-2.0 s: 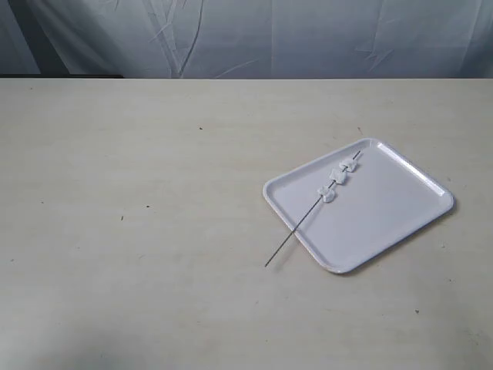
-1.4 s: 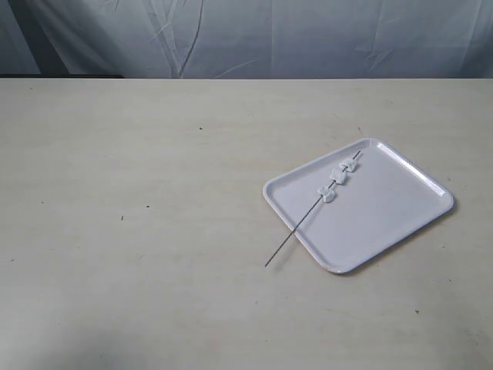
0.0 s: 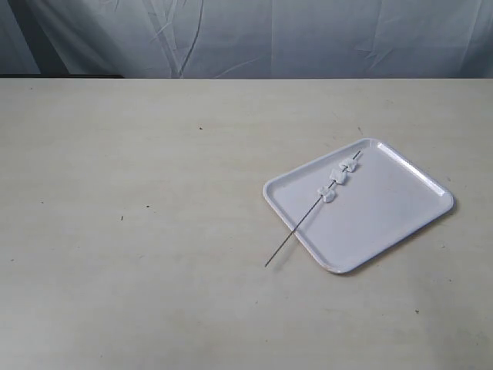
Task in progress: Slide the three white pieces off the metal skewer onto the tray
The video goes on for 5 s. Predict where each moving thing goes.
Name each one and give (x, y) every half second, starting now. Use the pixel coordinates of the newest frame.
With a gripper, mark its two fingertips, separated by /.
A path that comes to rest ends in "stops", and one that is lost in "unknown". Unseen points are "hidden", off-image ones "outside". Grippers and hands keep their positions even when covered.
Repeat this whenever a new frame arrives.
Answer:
white piece: (349, 164) (349, 164) (349, 164) (349, 164) (349, 164) (349, 164) (349, 164) (349, 164) (349, 164) (355, 167) (364, 173)
white piece: (338, 177) (338, 177) (338, 177) (338, 177) (338, 177) (338, 177) (338, 177) (338, 177) (338, 177) (343, 179) (351, 184)
white piece: (327, 193) (327, 193) (327, 193) (327, 193) (327, 193) (327, 193) (327, 193) (327, 193) (327, 193) (330, 196) (335, 200)
robot's left gripper: outside outside outside outside outside (244, 100)/(261, 105) (288, 192)/(304, 203) (283, 221)/(301, 236) (281, 235)/(298, 251) (279, 235)/(296, 251) (281, 243)/(293, 255)

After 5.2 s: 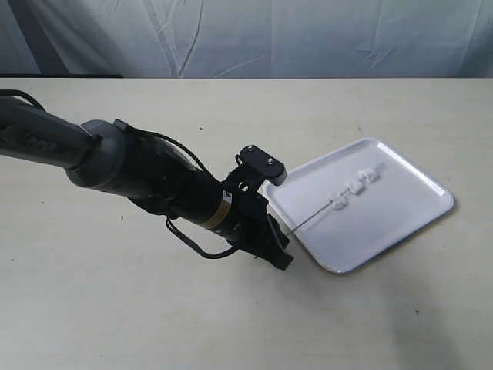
metal skewer: (320, 210) (331, 218) (338, 181) (326, 150) (326, 145) (335, 153) (338, 156) (337, 158) (336, 162) (336, 165) (337, 167)
white piece: (368, 175) (387, 189) (402, 150) (397, 110) (401, 92) (416, 95) (420, 96) (419, 95) (416, 99) (415, 103) (417, 106)
white piece: (354, 186) (370, 197) (383, 157) (374, 121) (377, 108) (391, 111) (396, 112) (394, 112) (389, 118) (388, 122) (389, 125)
white piece: (337, 201) (349, 210) (360, 172) (347, 140) (348, 131) (360, 137) (363, 140) (362, 141) (358, 147) (357, 151) (358, 153)
robot's left gripper: (284, 245)/(287, 249) (286, 248)/(287, 249) (296, 216)/(297, 217) (254, 189)/(255, 189) (270, 199)/(271, 200) (277, 205)/(278, 206) (277, 209)/(278, 210) (276, 217)/(277, 218) (271, 231)/(272, 232) (267, 237)/(268, 237) (265, 237)/(266, 238)
robot's right gripper: outside outside outside (466, 122)/(491, 137) (413, 100)/(429, 122) (410, 87)/(425, 110) (416, 88)/(422, 97) (418, 89)/(421, 94) (417, 94)/(420, 99) (419, 98)/(422, 103) (426, 98)/(429, 102)

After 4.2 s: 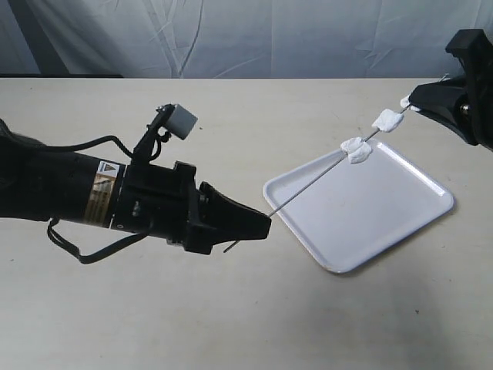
metal skewer: (335, 164) (336, 166) (337, 168) (343, 169) (358, 170) (359, 171) (358, 172) (357, 173) (354, 172) stops
white piece: (414, 101) (416, 104) (417, 107) (421, 108) (426, 105) (425, 105) (422, 105) (420, 106) (414, 104) stops
white piece: (387, 120) (388, 123) (389, 126) (392, 128) (399, 127) (399, 128) (396, 130) (393, 132) (389, 130) stops
white piece: (357, 150) (357, 152) (358, 154) (362, 157) (370, 159) (370, 161) (368, 163) (366, 165) (362, 164) stops
robot's left gripper: (270, 232)/(271, 233) (267, 237)/(267, 237) (265, 238)/(266, 238) (262, 241)/(264, 243) (251, 213)/(268, 233) (315, 196)/(340, 220) (319, 207)/(331, 217) (333, 224)/(333, 224) stops
robot's right gripper: (418, 94)/(420, 99) (423, 98)/(426, 103) (425, 99)/(428, 103) (423, 103)/(426, 107) (429, 99)/(432, 102) (419, 102)/(422, 105) (417, 103)/(420, 106) (416, 103)/(419, 106) (406, 96)/(416, 109) (403, 95)/(414, 109) (408, 94)/(418, 108)

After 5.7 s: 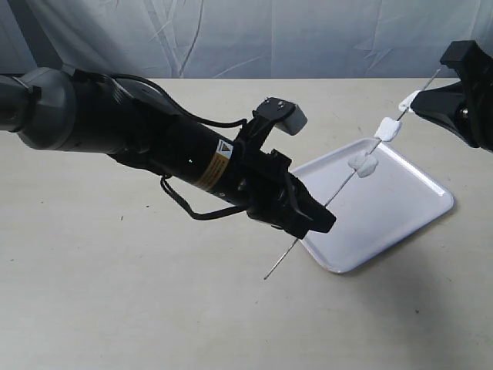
metal skewer: (352, 173) (350, 180) (334, 224) (299, 180) (293, 173) (288, 173) (298, 185) (315, 179) (323, 178) (323, 180) (324, 183)
white piece: (411, 103) (413, 105) (433, 97) (411, 140) (381, 190) (365, 218) stops
white piece: (388, 129) (390, 133) (375, 177) (334, 129) (324, 125) (318, 123) (328, 132) (346, 125) (355, 125) stops
white piece: (363, 163) (365, 166) (349, 209) (312, 163) (305, 157) (300, 154) (311, 165) (328, 159) (337, 158) stops
robot's left gripper: (335, 225)/(335, 226) (336, 232)/(336, 232) (318, 270)/(319, 270) (288, 226)/(289, 227) (282, 218)/(283, 218) (278, 213)/(279, 213) (294, 227)/(294, 227) (316, 230)/(317, 230) (316, 224)/(316, 224) (317, 228)/(318, 228) (323, 233)/(323, 234)
robot's right gripper: (413, 104)/(415, 106) (422, 104)/(423, 105) (437, 99)/(438, 101) (412, 147)/(413, 147) (381, 195)/(385, 197) (358, 167)/(376, 179) (352, 139)/(370, 152) (346, 127)/(363, 141) (349, 131)/(357, 137) (351, 124)/(358, 130) (353, 125)/(356, 128)

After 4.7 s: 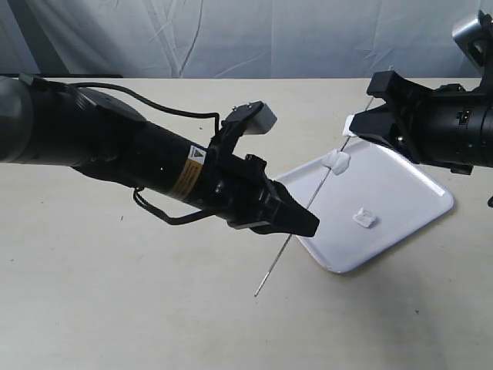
metal skewer: (324, 181) (324, 183) (316, 208) (301, 218) (282, 187) (281, 166) (294, 147) (310, 133) (320, 127) (325, 130) (323, 129)
white piece: (354, 126) (353, 128) (382, 119) (405, 113) (387, 161) (369, 199) (364, 203) stops
white piece: (336, 161) (336, 163) (330, 187) (316, 197) (295, 167) (292, 146) (303, 127) (318, 113) (327, 107) (333, 112) (332, 108)
robot's left gripper: (319, 230)/(320, 230) (322, 234)/(322, 234) (314, 257)/(314, 257) (298, 264)/(299, 264) (279, 225)/(280, 225) (285, 223)/(286, 223) (297, 186)/(297, 186) (318, 177)/(318, 177) (328, 183)/(329, 183) (327, 182)/(328, 182) (325, 180)/(326, 180)
robot's right gripper: (351, 124)/(358, 130) (355, 125)/(358, 127) (374, 120)/(376, 122) (410, 111)/(413, 112) (378, 180)/(379, 181) (369, 196)/(382, 203) (321, 123)/(332, 131) (323, 105)/(341, 119) (325, 95)/(342, 111) (325, 95)/(342, 111) (330, 101)/(335, 106)

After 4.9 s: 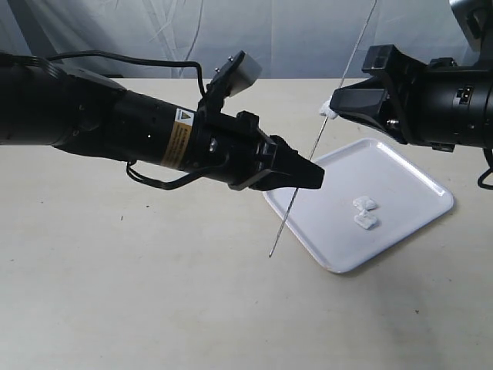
metal skewer: (324, 127) (322, 135) (318, 150) (312, 179) (294, 203) (271, 197) (265, 179) (280, 168) (314, 163) (348, 174) (338, 211)
white piece: (330, 109) (335, 106) (345, 101) (367, 94) (393, 90) (388, 149) (350, 202) (327, 204) (325, 203) (324, 203) hidden
robot's left gripper: (325, 180)/(326, 180) (325, 181)/(326, 181) (314, 203)/(315, 203) (311, 225)/(311, 225) (285, 255)/(285, 255) (266, 230)/(267, 231) (259, 219)/(259, 220) (260, 203)/(260, 203) (323, 197)/(323, 198) (339, 208)/(340, 208) (335, 209)/(344, 214)
robot's right gripper: (329, 99)/(337, 107) (335, 101)/(337, 103) (352, 96)/(353, 97) (377, 91)/(378, 91) (401, 87)/(402, 87) (381, 166)/(382, 166) (367, 194)/(371, 197) (357, 140)/(377, 150) (385, 42)/(406, 53) (389, 49)/(412, 59) (385, 53)/(408, 64)

